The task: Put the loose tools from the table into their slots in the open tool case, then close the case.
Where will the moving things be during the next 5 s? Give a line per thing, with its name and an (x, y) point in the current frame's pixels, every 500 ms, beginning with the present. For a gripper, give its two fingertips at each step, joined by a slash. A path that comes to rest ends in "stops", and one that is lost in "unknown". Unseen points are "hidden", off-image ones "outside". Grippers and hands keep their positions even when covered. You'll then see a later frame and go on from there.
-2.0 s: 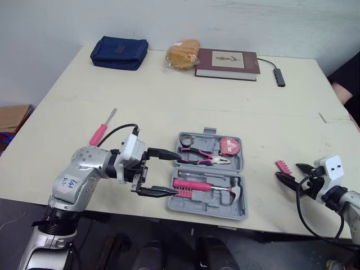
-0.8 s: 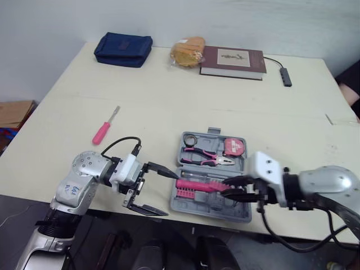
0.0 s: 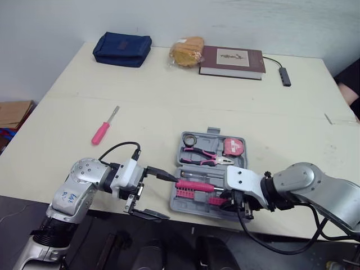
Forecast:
pink bit holder: (217, 201) (217, 196) (213, 196) (211, 196) (209, 195) stops
left gripper: (179, 181)/(170, 218) (179, 176)/(172, 213) (179, 175)/(172, 212) (179, 174)/(173, 211) (179, 173)/(174, 210) (180, 172)/(175, 208) (180, 170)/(175, 205) (170, 165)/(168, 199) (121, 155)/(130, 178) (64, 149)/(84, 162) (26, 148)/(53, 153)
right gripper: (219, 207)/(220, 195) (218, 201)/(220, 190) (215, 201)/(217, 190) (212, 204)/(213, 187) (208, 207)/(210, 184) (209, 201)/(210, 176) (208, 198)/(209, 184) (218, 198)/(221, 192) (270, 199)/(288, 185) (311, 200)/(341, 179) outside

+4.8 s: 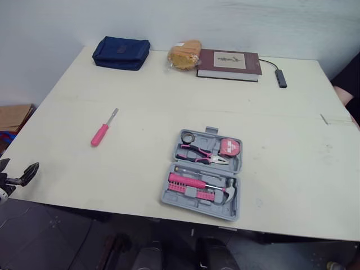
pink-handled screwdriver: (103, 128) (103, 128) (103, 128) (104, 128) (131, 117) (186, 156) (195, 189) (197, 196) (200, 198) (200, 202) (200, 203)
left gripper: (10, 159)/(39, 163) (49, 132)/(74, 138) (84, 133)/(104, 137) (97, 133)/(108, 136) (121, 122)/(129, 128) (174, 150)/(173, 162) (185, 181)/(181, 192) (186, 188)/(182, 198) (189, 190)/(186, 201) (202, 181)/(197, 204) (199, 199)/(197, 206)
right gripper: outside (341, 199)/(359, 180) (258, 173)/(282, 143) (235, 171)/(257, 138) (239, 176)/(262, 145) (250, 184)/(273, 156) (248, 195)/(272, 166) (239, 209)/(258, 178) (238, 215)/(256, 183) (240, 216)/(258, 185) (243, 218)/(262, 189)

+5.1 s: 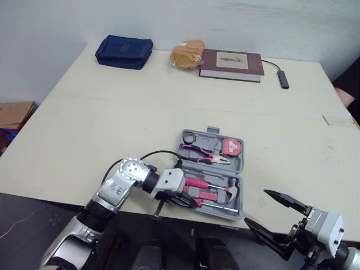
pink bit holder: (209, 197) (209, 197) (209, 197) (209, 197) (209, 196) (209, 194) (209, 194) (209, 194) (209, 194) (208, 191) (207, 188)
pink-handled screwdriver: (200, 203) (199, 205) (200, 206) (200, 205) (200, 204) (201, 203) (201, 202) (201, 202) (201, 202) (199, 200) (198, 196)
grey plastic tool case: (206, 175) (206, 175) (206, 175) (206, 175) (206, 175) (205, 172) (205, 172) (205, 172) (205, 172) (205, 169) (204, 165)
left gripper: (198, 204)/(196, 207) (199, 197)/(197, 201) (197, 193)/(196, 196) (186, 163)/(185, 166) (175, 158)/(174, 161) (175, 161)/(174, 165) (159, 144)/(163, 153) (161, 138)/(173, 149) (172, 140)/(181, 147) (176, 140)/(182, 145) (177, 140)/(181, 143)
right gripper: (244, 218)/(263, 190) (245, 218)/(264, 190) (249, 213)/(268, 188) (262, 198)/(276, 185) (251, 182)/(253, 180) (236, 172)/(239, 170) (253, 173)/(263, 166) (244, 164)/(262, 156) (233, 156)/(246, 153) (231, 152)/(241, 150) (231, 148)/(239, 146)

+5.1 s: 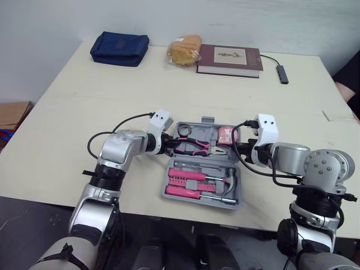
pink bit holder: (206, 188) (214, 165) (215, 176) hidden hidden hidden hidden hidden hidden hidden hidden
pink-handled screwdriver: (197, 195) (205, 171) (206, 182) hidden hidden hidden hidden hidden hidden hidden hidden
grey plastic tool case: (204, 164) (218, 143) (218, 163) (212, 170) (215, 171) (219, 172) (221, 169) (219, 168) (219, 168) (217, 168) (212, 169)
left gripper: (178, 140)/(181, 142) (186, 118)/(189, 122) (170, 132)/(176, 142) (138, 136)/(149, 156) (171, 138)/(176, 149) (196, 144)/(196, 146) (193, 159)/(192, 162) (200, 161)/(199, 163) (224, 161)/(223, 164) (234, 164)/(233, 167) (230, 163)/(229, 166)
right gripper: (231, 147)/(238, 146) (250, 138)/(256, 137) (250, 159)/(261, 156) (273, 200)/(294, 183) (247, 201)/(258, 192) (229, 200)/(231, 197) (237, 182)/(239, 179) (251, 180)/(253, 177) (251, 183)/(253, 180) (242, 180)/(244, 177) (235, 179)/(236, 176)

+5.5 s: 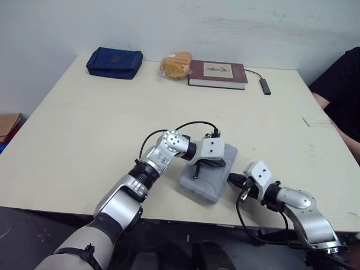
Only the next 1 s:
left gripper: (226, 163)/(225, 165) (199, 157)/(199, 160) (130, 146)/(139, 167)
right gripper: (227, 178)/(229, 174) (250, 182)/(252, 179) (282, 202)/(299, 171)

